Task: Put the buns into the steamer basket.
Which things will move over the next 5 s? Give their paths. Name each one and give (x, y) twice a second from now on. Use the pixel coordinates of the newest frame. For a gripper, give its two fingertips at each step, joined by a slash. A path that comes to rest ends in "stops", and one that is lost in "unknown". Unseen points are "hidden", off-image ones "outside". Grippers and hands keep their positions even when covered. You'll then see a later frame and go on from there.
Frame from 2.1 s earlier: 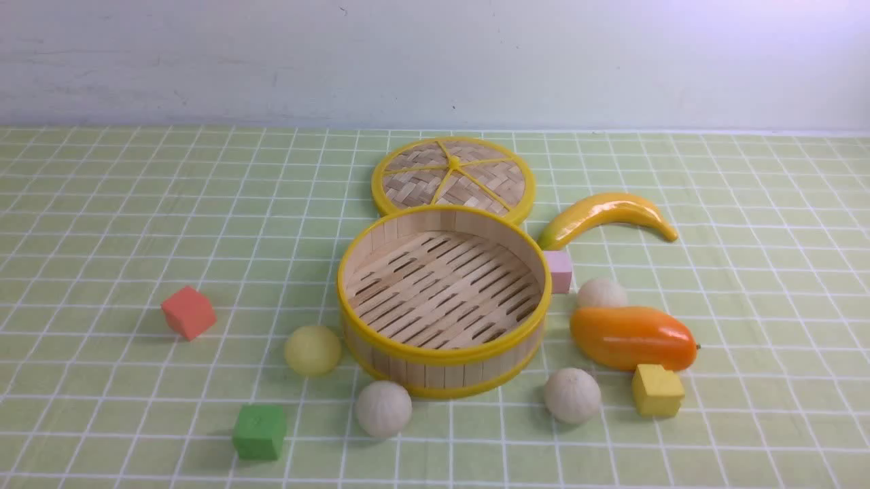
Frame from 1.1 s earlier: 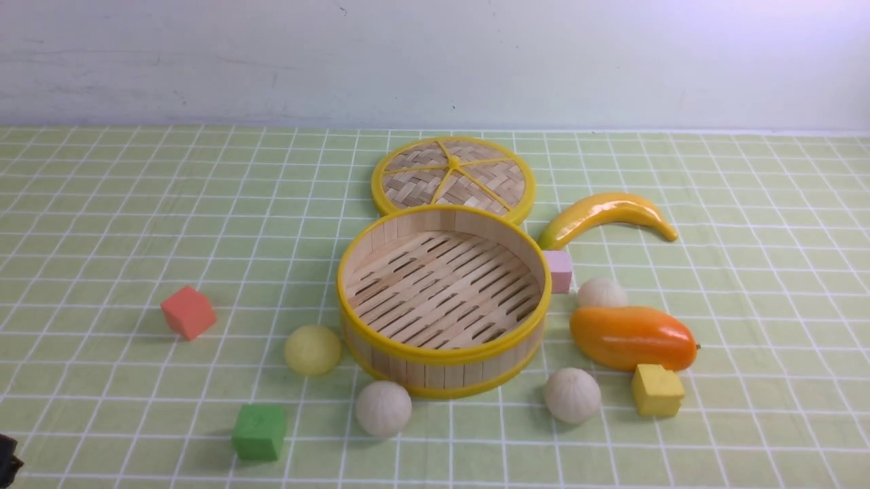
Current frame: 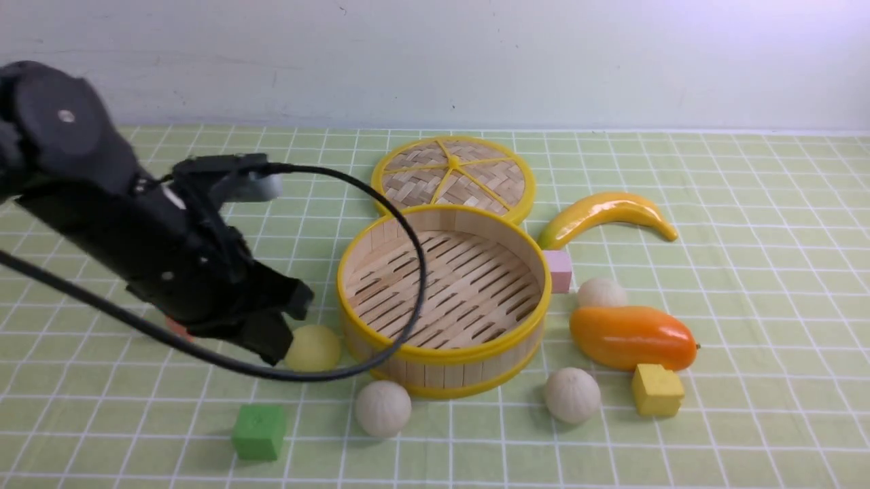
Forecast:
yellow bun: (313, 350) (313, 350) (321, 324) (330, 298) (339, 272) (373, 290) (387, 297) stops
white bun: (383, 409) (383, 409) (383, 409) (383, 409) (383, 409) (383, 409) (383, 409) (383, 409) (384, 409) (382, 407) (390, 381)
robot's left gripper: (282, 347)/(282, 347) (297, 322)/(307, 325) (302, 333)/(329, 344) (317, 339)/(317, 339) (331, 258)/(331, 258) (378, 282)/(388, 287) (324, 307)/(338, 310) (379, 386)/(400, 395) (373, 390)/(401, 403) (387, 400)/(395, 404) (373, 374)/(373, 374)

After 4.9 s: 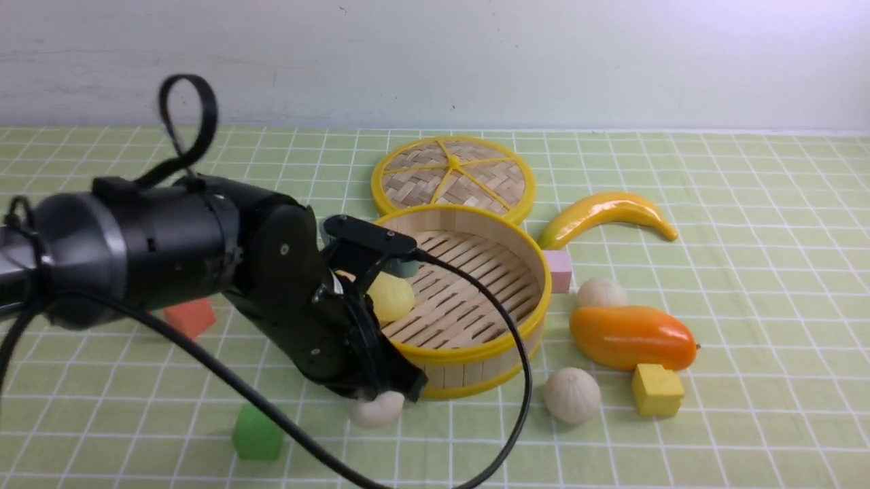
white bun: (375, 402) (447, 295) (446, 326) stops
white bun: (572, 395) (572, 395) (572, 395) (572, 395) (572, 395) (572, 395) (572, 395) (573, 396) (563, 375) (517, 285) (495, 295)
robot's left gripper: (377, 390)/(377, 390) (443, 282)/(443, 283) (434, 284)/(466, 297) (422, 271)/(422, 271) (228, 475)/(228, 475) outside stops
robot's right gripper: outside outside outside outside outside (745, 370)/(757, 368) (565, 391)/(580, 385) (553, 369)/(582, 364) (569, 380)/(574, 379) (508, 260)/(511, 260) (484, 280)/(505, 275)

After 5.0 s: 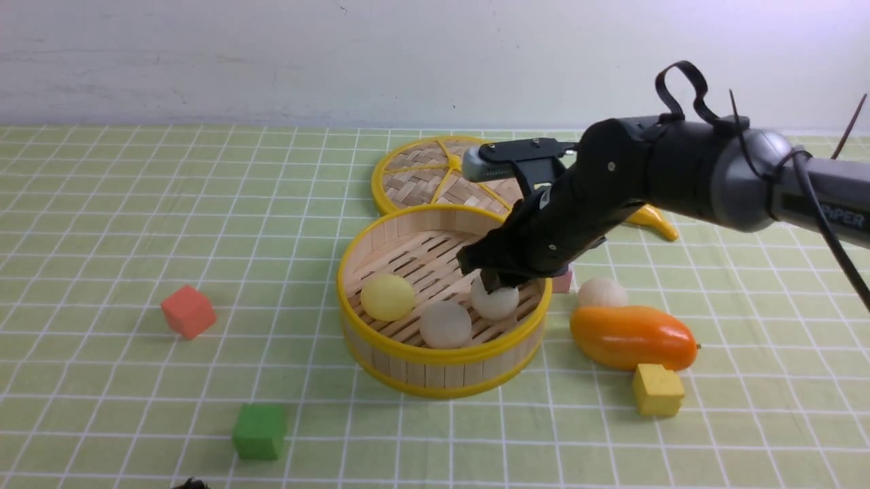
white bun: (602, 300) (602, 300) (602, 300) (546, 281) (491, 262) (444, 259) stops
robot's right gripper: (484, 280)/(505, 275) (602, 254)/(640, 251) (589, 272)/(622, 272) (595, 279)/(609, 279) (580, 214)/(583, 214) (440, 238)/(447, 237) (458, 200)/(504, 194) (742, 318)/(743, 318) outside outside outside

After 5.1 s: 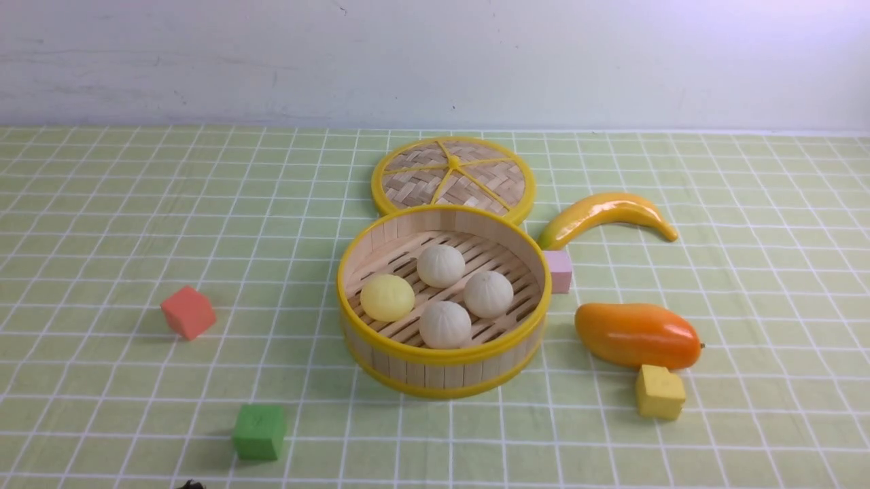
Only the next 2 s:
robot's left gripper: outside outside (30, 466)/(30, 466) outside outside

